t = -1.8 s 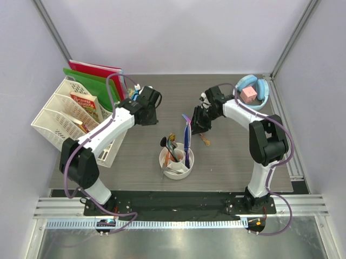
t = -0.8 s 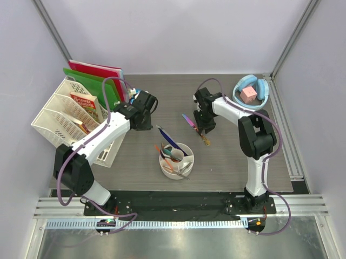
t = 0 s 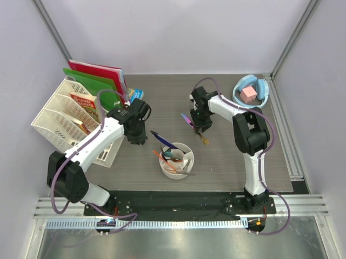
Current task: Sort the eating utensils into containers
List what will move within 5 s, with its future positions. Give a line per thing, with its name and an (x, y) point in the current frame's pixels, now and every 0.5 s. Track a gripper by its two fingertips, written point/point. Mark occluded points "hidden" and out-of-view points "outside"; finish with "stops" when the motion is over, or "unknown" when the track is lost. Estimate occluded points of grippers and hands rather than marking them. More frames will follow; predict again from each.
iridescent knife with gold handle: (196, 129) (196, 129) (196, 129) (196, 129) (196, 129) (196, 129) (196, 129) (197, 129) (199, 130) (200, 132) (203, 136)
robot's left gripper: (141, 143)/(143, 143) (144, 160)/(148, 159) (158, 171)/(161, 170) (161, 165)/(164, 165) (161, 159)/(163, 158) (160, 158)/(162, 159) (159, 158)/(161, 159) (158, 157)/(160, 157) stops
robot's right gripper: (196, 133)/(202, 132) (196, 133)/(202, 132) (196, 133)/(202, 132) (196, 133)/(202, 132) (195, 134)/(200, 133) (195, 134)/(200, 133) (198, 135)/(201, 134) (200, 135)/(200, 135) (197, 134)/(201, 133) (199, 134)/(199, 134) (205, 141)/(205, 140)

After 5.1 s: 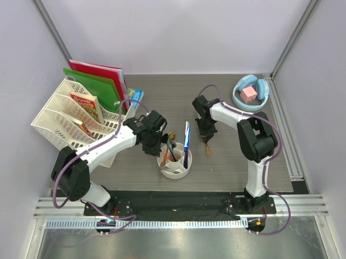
iridescent knife with gold handle: (204, 137) (207, 129) (208, 119) (200, 123) (198, 129) (191, 139) (188, 144) (189, 149) (191, 149) (191, 148) (196, 141)
white round utensil caddy: (175, 161) (170, 160) (170, 160) (173, 161) (174, 161) (176, 162) (177, 163) (177, 163) (177, 163) (177, 163) (181, 157)
robot's left gripper: (156, 155)/(159, 155) (152, 150)/(155, 150) (156, 147)/(158, 146) (164, 143)/(166, 143) (163, 145)/(165, 145) (164, 148)/(166, 148) (161, 154)/(163, 154) (161, 155)/(163, 155) (161, 156)/(163, 156) (161, 156)/(163, 156) (163, 154)/(164, 154)
robot's right gripper: (206, 141)/(206, 141) (207, 132)/(208, 132) (208, 123)/(208, 123) (198, 129)/(199, 129) (199, 135)/(200, 135) (190, 143)/(191, 143) (187, 145)/(188, 145) (188, 151)/(188, 151) (189, 154)/(193, 154) (188, 151)/(198, 150) (206, 141)/(219, 143)

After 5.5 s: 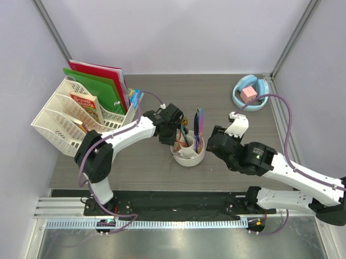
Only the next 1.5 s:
iridescent knife with gold handle: (201, 131) (199, 121) (195, 119) (194, 119)
white round utensil caddy: (188, 149) (187, 139) (183, 136) (183, 136)
robot's left gripper: (173, 144)/(173, 144) (172, 133)/(172, 133) (165, 130)/(168, 131) (159, 114)/(165, 114)
robot's right gripper: (210, 140)/(223, 143) (216, 141)/(229, 144) (216, 143)/(231, 147) (217, 149)/(231, 153)

